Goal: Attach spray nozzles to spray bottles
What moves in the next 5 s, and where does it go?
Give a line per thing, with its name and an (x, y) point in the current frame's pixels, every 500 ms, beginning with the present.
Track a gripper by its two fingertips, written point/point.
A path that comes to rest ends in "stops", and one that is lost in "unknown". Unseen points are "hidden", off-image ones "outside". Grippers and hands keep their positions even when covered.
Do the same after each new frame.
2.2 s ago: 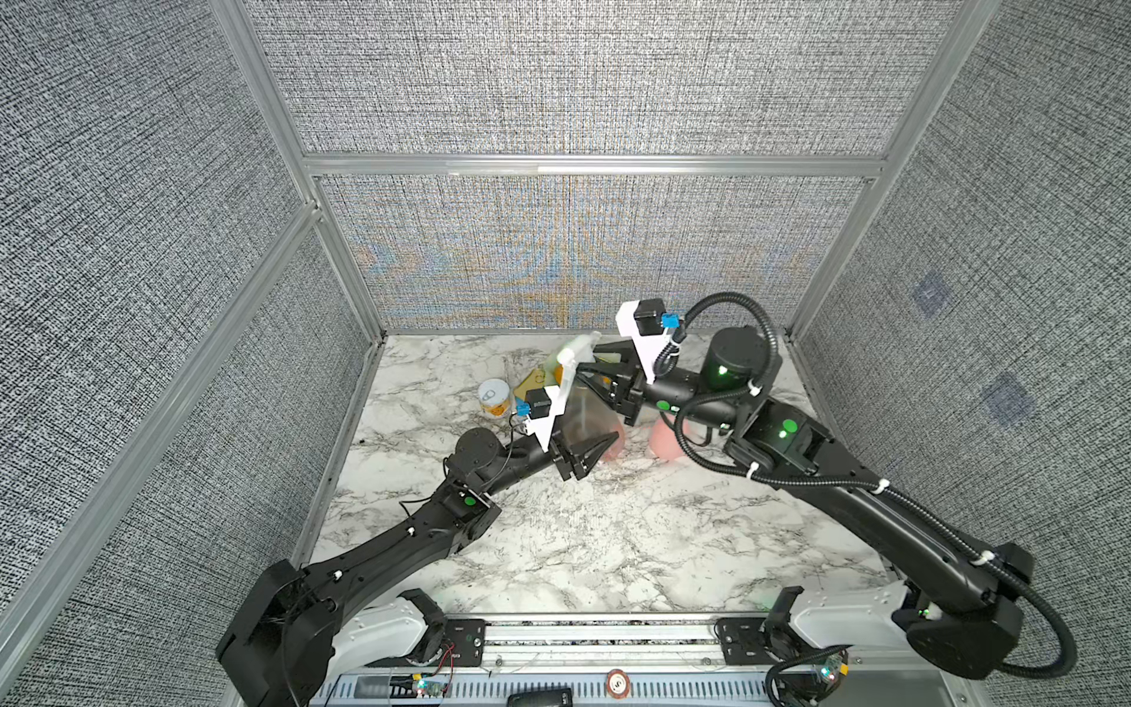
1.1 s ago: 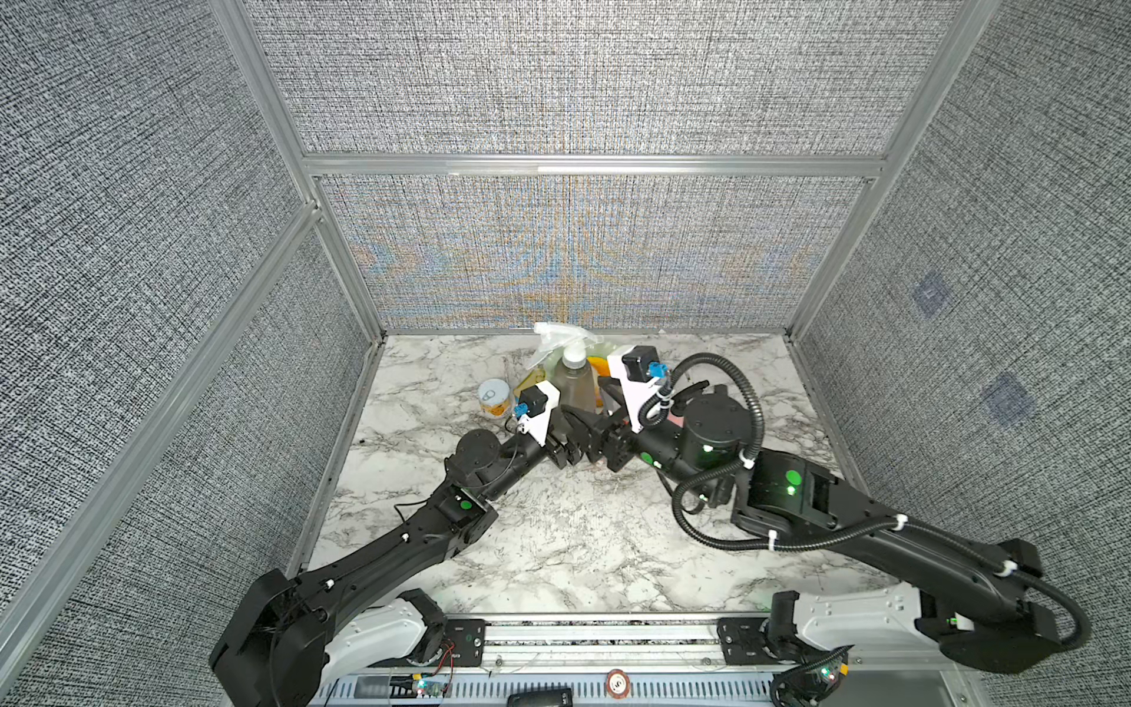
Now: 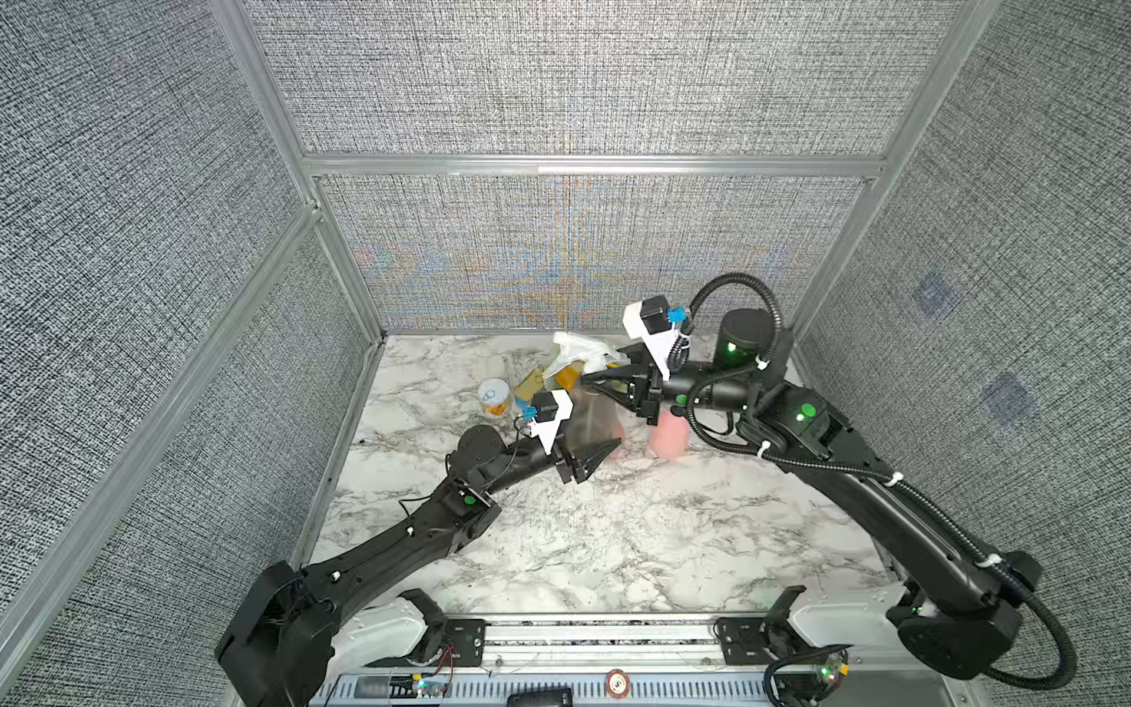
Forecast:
gray translucent spray bottle: (594, 414) (587, 408) (567, 392) (571, 399) (585, 414) (593, 415) (589, 411) (578, 402) (574, 401) (579, 409) (589, 417)
white spray nozzle: (581, 353) (574, 338) (557, 331) (565, 336) (583, 345) (591, 344) (584, 338) (577, 327) (573, 331) (577, 341) (590, 348)
robot's left gripper: (599, 404)/(620, 440) (584, 396)/(610, 426) (556, 392)/(589, 414) (569, 387)/(600, 415) (589, 397)/(614, 431) (597, 402)/(619, 438) (594, 399)/(617, 431) (579, 392)/(608, 417) (568, 386)/(599, 411) (585, 396)/(610, 429) (598, 407)/(618, 443)
robot's right gripper: (581, 378)/(584, 368) (564, 370)/(574, 361) (550, 358)/(566, 355) (593, 396)/(610, 375) (595, 392)/(599, 370) (584, 379)/(585, 367) (573, 375)/(578, 364) (561, 360)/(575, 353) (557, 367)/(585, 354) (576, 437)/(598, 392) (558, 424)/(580, 382)

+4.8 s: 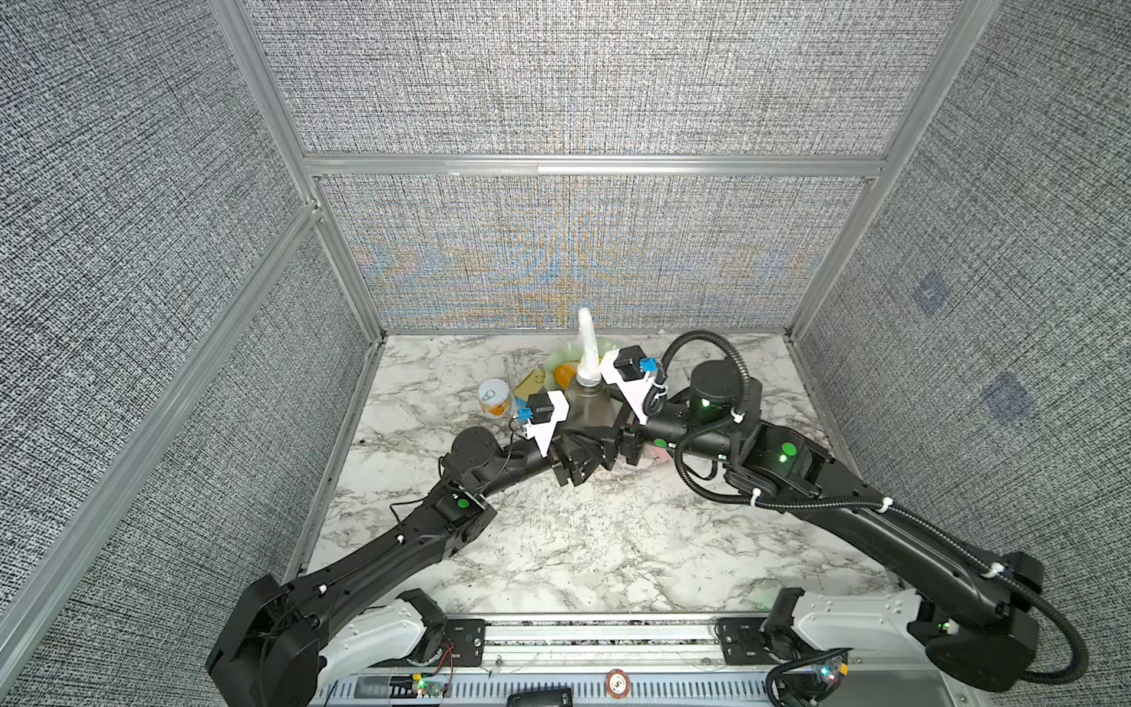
gray translucent spray bottle: (588, 417) (590, 417) (588, 404) (587, 390) (553, 454) stops
white spray nozzle: (588, 346) (592, 350) (598, 334) (609, 319) (558, 398) (551, 412) (546, 417) stops
robot's left gripper: (596, 404)/(617, 440) (600, 409)/(619, 446) (596, 400)/(622, 448) (550, 400)/(590, 436) (440, 437)/(489, 436) (421, 450)/(467, 438) (429, 447)/(475, 438) (430, 442)/(476, 434) (420, 417)/(472, 412) (423, 429)/(480, 421) (391, 454)/(441, 440)
robot's right gripper: (563, 429)/(587, 385) (564, 425)/(579, 391) (569, 420)/(583, 390) (571, 380)/(589, 352) (538, 445)/(555, 423) (532, 446)/(551, 430) (526, 452)/(552, 432) (529, 456)/(564, 430) (583, 440)/(625, 414) (688, 397)/(744, 396) (737, 429)/(788, 434)

